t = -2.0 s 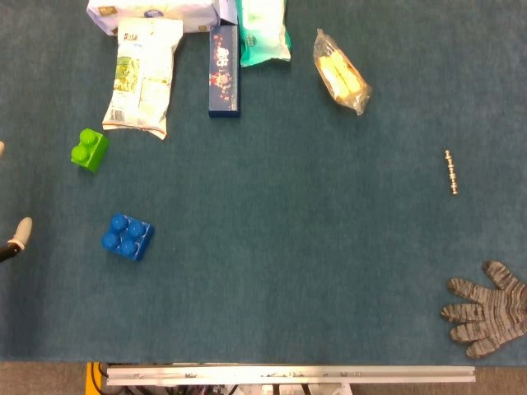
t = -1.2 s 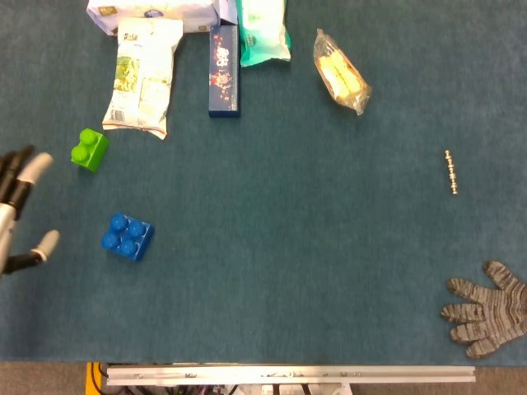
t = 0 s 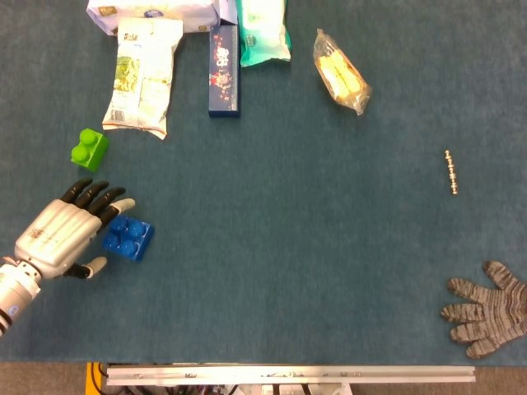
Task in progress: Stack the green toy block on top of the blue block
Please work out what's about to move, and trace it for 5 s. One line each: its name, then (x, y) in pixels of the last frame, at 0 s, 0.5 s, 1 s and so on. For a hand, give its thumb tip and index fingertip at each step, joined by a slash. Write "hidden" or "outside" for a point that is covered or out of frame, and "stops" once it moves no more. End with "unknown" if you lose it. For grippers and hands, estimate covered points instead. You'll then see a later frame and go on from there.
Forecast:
blue toy block: (128, 237) (128, 237) (129, 238) (142, 233) (174, 217) (198, 201) (194, 183) stops
left robot hand: (105, 260)/(133, 202) (111, 262)/(137, 204) (120, 259)/(143, 213) (136, 252)/(157, 212) (166, 235)/(189, 197) (190, 217)/(214, 182) (187, 201)/(209, 166) (178, 199)/(206, 158) (161, 193)/(195, 139) (127, 175)/(157, 120) (102, 172)/(130, 121)

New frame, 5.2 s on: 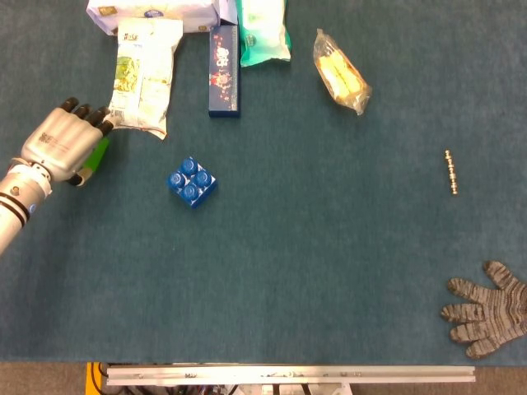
green toy block: (90, 150) (91, 150) (91, 148) (90, 147) (100, 149) (126, 157) (152, 162) (163, 165) (169, 170) (171, 171) (173, 174)
left robot hand: (90, 170)/(118, 121) (86, 170)/(107, 128) (86, 168)/(105, 128) (84, 167)/(102, 128) (95, 169)/(112, 129) (119, 177)/(140, 137) (144, 181)/(168, 142) (154, 184)/(179, 145) (159, 188)/(185, 150) (161, 188)/(188, 151) (162, 190)/(190, 153)

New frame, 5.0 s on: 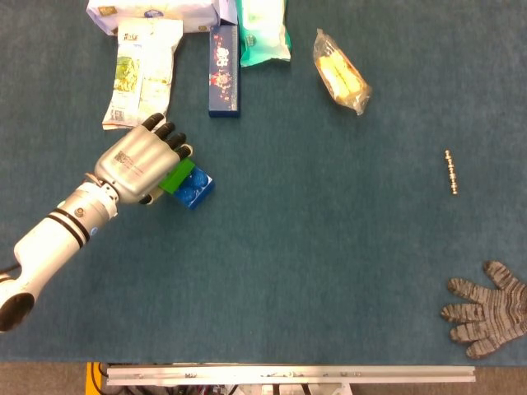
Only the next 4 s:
left robot hand: (162, 190)/(190, 153) (163, 192)/(193, 156) (163, 194)/(193, 158) (164, 196)/(194, 159) (164, 196)/(194, 159) (162, 196)/(192, 159) (150, 188)/(187, 131) (100, 162)/(107, 91) (35, 190)/(17, 121)

